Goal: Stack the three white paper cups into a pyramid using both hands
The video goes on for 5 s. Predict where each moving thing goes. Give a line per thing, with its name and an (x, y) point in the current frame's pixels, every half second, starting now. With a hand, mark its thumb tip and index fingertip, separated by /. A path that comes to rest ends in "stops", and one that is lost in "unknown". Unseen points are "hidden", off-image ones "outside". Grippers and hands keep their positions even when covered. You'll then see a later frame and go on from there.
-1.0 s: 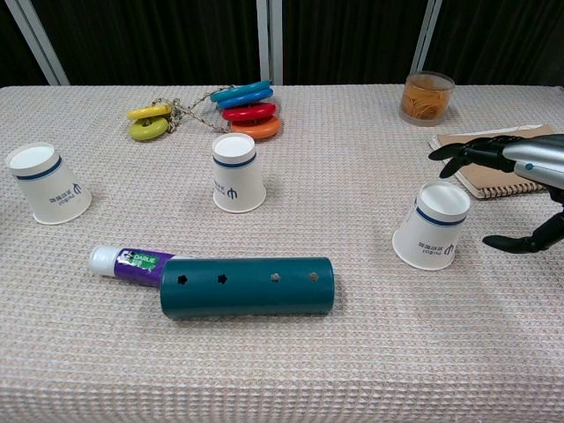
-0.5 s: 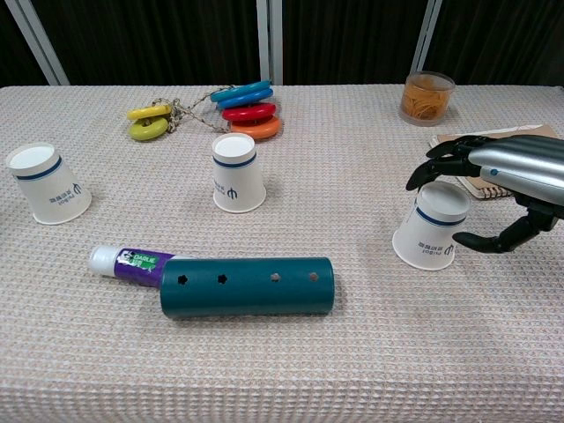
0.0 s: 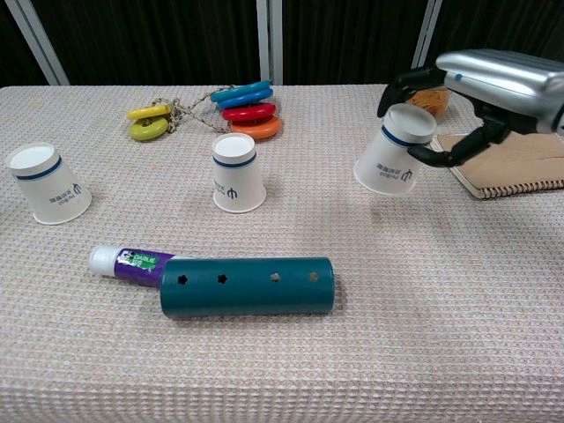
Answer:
white paper cup with blue stripe: (395, 151) (310, 164) (285, 174) stops
white paper cup with blue stripe: (238, 174) (236, 174) (231, 173) stops
white paper cup with blue stripe: (49, 184) (49, 184) (49, 184) (49, 184) (49, 184) (49, 184) (49, 184) (52, 182) (78, 136) (185, 95) (244, 104)
right robot hand: (409, 151)/(379, 115) (315, 161)/(294, 131) (286, 171)/(266, 143) (286, 176)/(257, 131) (321, 155)/(282, 90) (496, 81)/(460, 9) outside outside outside outside outside
left robot hand: outside outside outside outside outside outside (7, 186)/(50, 132) (27, 181)/(57, 147) (52, 132)/(78, 93) (161, 89)/(186, 46) (226, 97)/(258, 60)

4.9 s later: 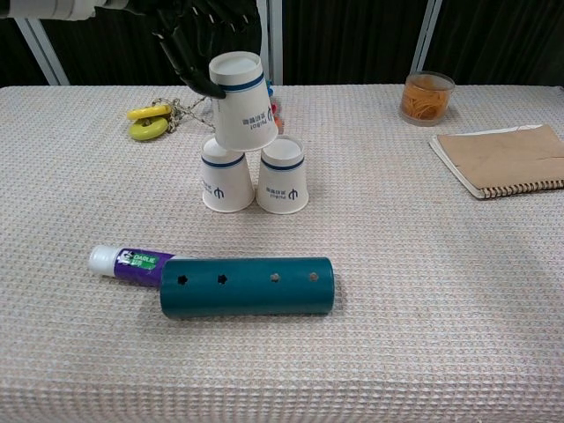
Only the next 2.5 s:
white paper cup with blue stripe: (243, 102) (248, 112) (251, 114) stops
left robot hand: (224, 95)/(256, 58) (233, 106)/(264, 69) (236, 108)/(266, 73) (235, 108)/(266, 74) (231, 112)/(272, 69) (149, 61)/(187, 15)

